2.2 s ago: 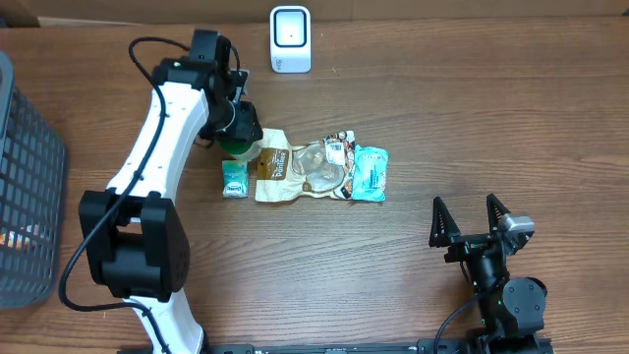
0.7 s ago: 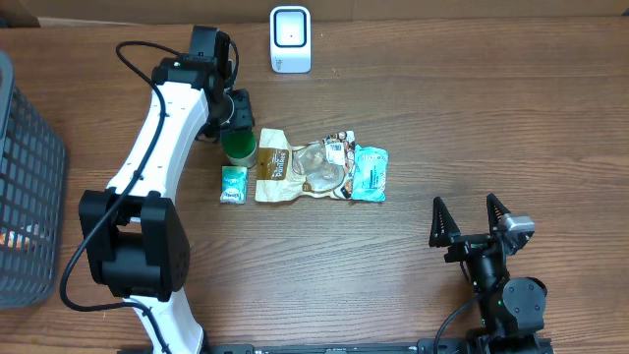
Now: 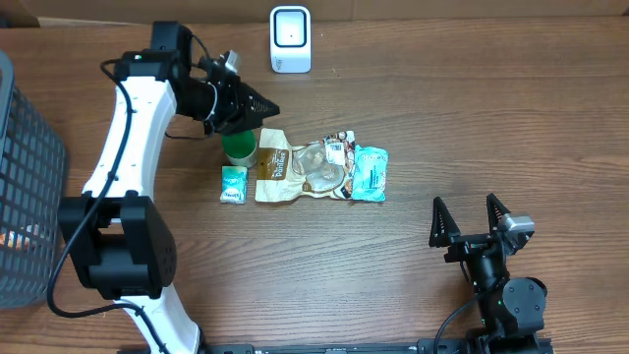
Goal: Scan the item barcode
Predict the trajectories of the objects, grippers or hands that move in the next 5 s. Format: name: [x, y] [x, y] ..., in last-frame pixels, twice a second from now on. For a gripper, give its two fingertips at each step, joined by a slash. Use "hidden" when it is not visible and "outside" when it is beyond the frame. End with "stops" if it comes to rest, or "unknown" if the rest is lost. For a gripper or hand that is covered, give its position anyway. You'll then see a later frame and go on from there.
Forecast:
robot's left gripper: [264, 119]/[272, 113] [283, 100]/[284, 94] [285, 94]/[283, 85] [284, 97]/[282, 76] [275, 88]/[275, 72] [165, 48]/[187, 32] outside outside outside [0, 247]/[14, 226] [21, 239]/[22, 239]

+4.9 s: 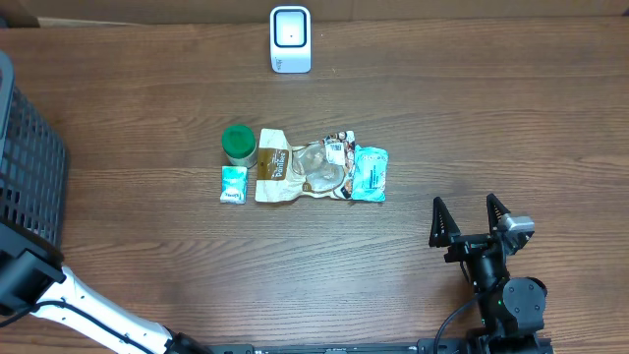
small orange tissue pack: hidden hidden [204, 69] [311, 126] [342, 159] stops
robot's left gripper: [22, 240]/[22, 240] outside [196, 65]/[196, 65] [323, 122]/[323, 122] [313, 141]/[346, 143] [139, 75]/[199, 67] [122, 76]/[178, 67] [133, 73]/[188, 67] [134, 72]/[188, 67] [128, 73]/[184, 68] [128, 74]/[183, 68]
robot's right gripper: [439, 200]/[487, 196] [439, 200]/[487, 196] [439, 200]/[487, 196] [439, 200]/[487, 196] [439, 200]/[487, 196] [439, 200]/[487, 196] [417, 205]/[457, 197] [396, 157]/[437, 160] [387, 169]/[411, 174] [367, 178]/[385, 186] [369, 183]/[370, 184]

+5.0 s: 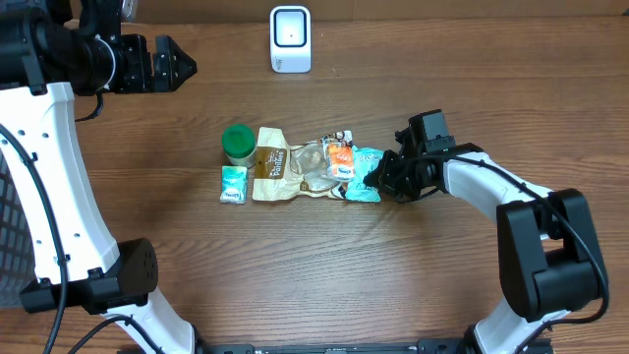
teal wipes packet: [365, 174] [351, 149] [372, 141] [402, 155] [403, 166] [404, 178] [402, 180] [410, 180] [376, 176] [377, 183] [399, 192]
small orange tissue pack: [339, 160] [346, 171] [349, 177] [348, 176] [348, 176] [348, 176] [348, 176] [348, 176] [348, 176] [350, 176] [371, 173]
robot's right gripper: [369, 183]/[370, 184] [353, 139]/[353, 139] [377, 159]/[377, 159] [432, 170]/[432, 170] [363, 198]/[379, 191] [376, 172]/[398, 170] [380, 170]/[405, 163] [403, 167]/[403, 167] [366, 138]/[366, 138] [373, 163]/[373, 163] [424, 150]/[441, 160]

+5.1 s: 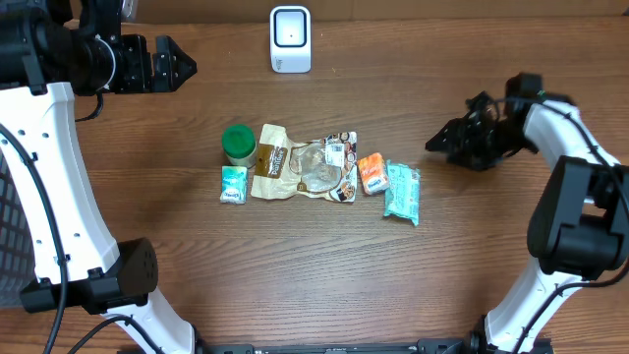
teal wipes packet: [402, 193] [404, 194] [430, 187] [442, 173] [431, 160] [421, 147] [385, 102] [341, 45] [322, 14] [314, 12] [324, 8]
robot's right gripper: [430, 145]/[448, 156] [379, 189]/[392, 192] [418, 207]/[431, 210] [470, 169]/[491, 184] [453, 177]/[460, 184] [439, 166]/[439, 166] [405, 124]/[405, 124] [358, 78]/[358, 78] outside [305, 14]/[305, 14] [308, 14]/[309, 13]

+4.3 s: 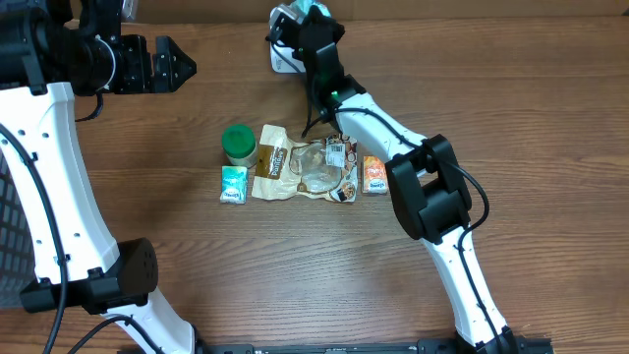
teal wipes packet: [311, 13] [320, 9] [330, 6] [444, 90] [480, 153] [486, 162] stops
small orange tissue pack: [375, 174] [375, 174] [375, 174] [375, 174] [375, 174] [375, 174] [375, 174] hidden [392, 143] stops
robot's right gripper: [314, 12]/[314, 12] [306, 11]/[306, 10] outside [485, 101]/[485, 101] [492, 151]/[505, 163] [442, 132]/[454, 139] [355, 177]/[355, 177] [373, 192]/[373, 192] [414, 130]/[414, 130] [369, 109]/[370, 109] [377, 123]/[379, 124]

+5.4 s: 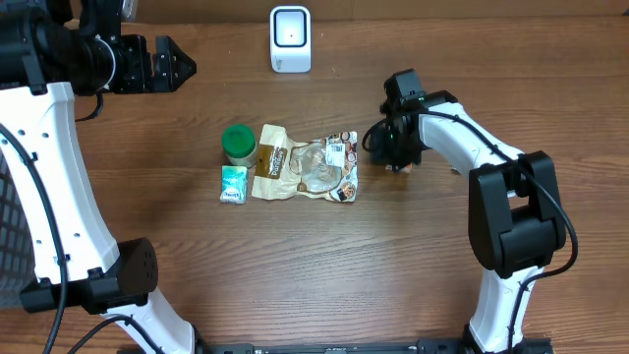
small orange tissue pack: [399, 154] [400, 153] [386, 147] [372, 140] [356, 133] [334, 125] [322, 101] [354, 15] hidden hidden hidden
robot's right gripper: [378, 160]/[378, 160] [406, 129]/[417, 132] [407, 156]/[421, 162] [403, 163]/[405, 164] [363, 127]/[363, 127] [362, 112]/[362, 112] [331, 144]/[331, 144] [367, 18]/[367, 18] [331, 12]/[331, 12] [307, 37]/[307, 37] [303, 46]/[304, 46]

